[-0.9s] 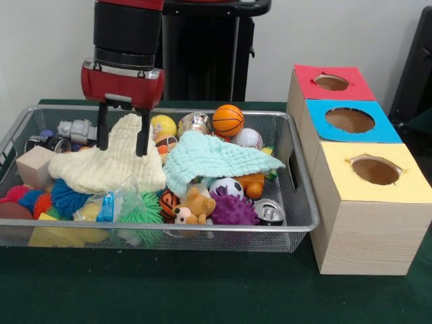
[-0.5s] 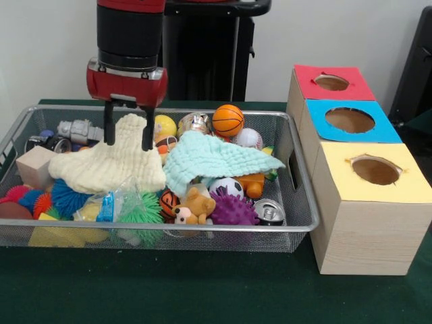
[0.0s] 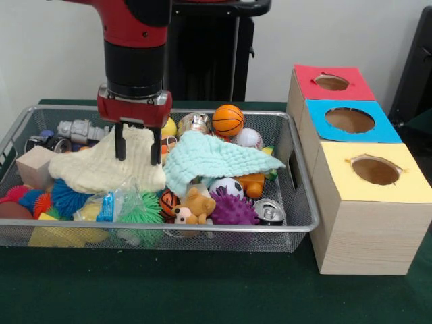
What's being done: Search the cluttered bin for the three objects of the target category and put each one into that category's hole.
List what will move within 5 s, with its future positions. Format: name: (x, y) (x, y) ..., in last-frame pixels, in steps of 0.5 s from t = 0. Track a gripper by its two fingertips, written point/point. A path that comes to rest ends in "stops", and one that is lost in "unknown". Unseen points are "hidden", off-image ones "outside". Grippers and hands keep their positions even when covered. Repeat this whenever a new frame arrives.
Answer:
pale yellow cloth: (113, 160) (111, 165) (103, 170) (106, 170) (110, 169) stops
gripper: (147, 162)/(121, 159) (144, 184)/(120, 181) (130, 195)/(104, 192) (134, 196)/(109, 193) (150, 185)/(124, 183) (140, 187)/(113, 185) (125, 191)/(96, 188) (126, 199)/(97, 196) (130, 214)/(101, 210) (135, 215)/(107, 211) (140, 211)/(112, 209)

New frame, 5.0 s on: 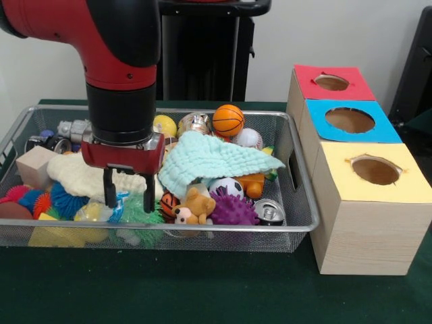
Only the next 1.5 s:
gripper: (141, 211)/(113, 208) (146, 208)/(118, 205) (148, 204)/(120, 201) (143, 202)/(120, 199)

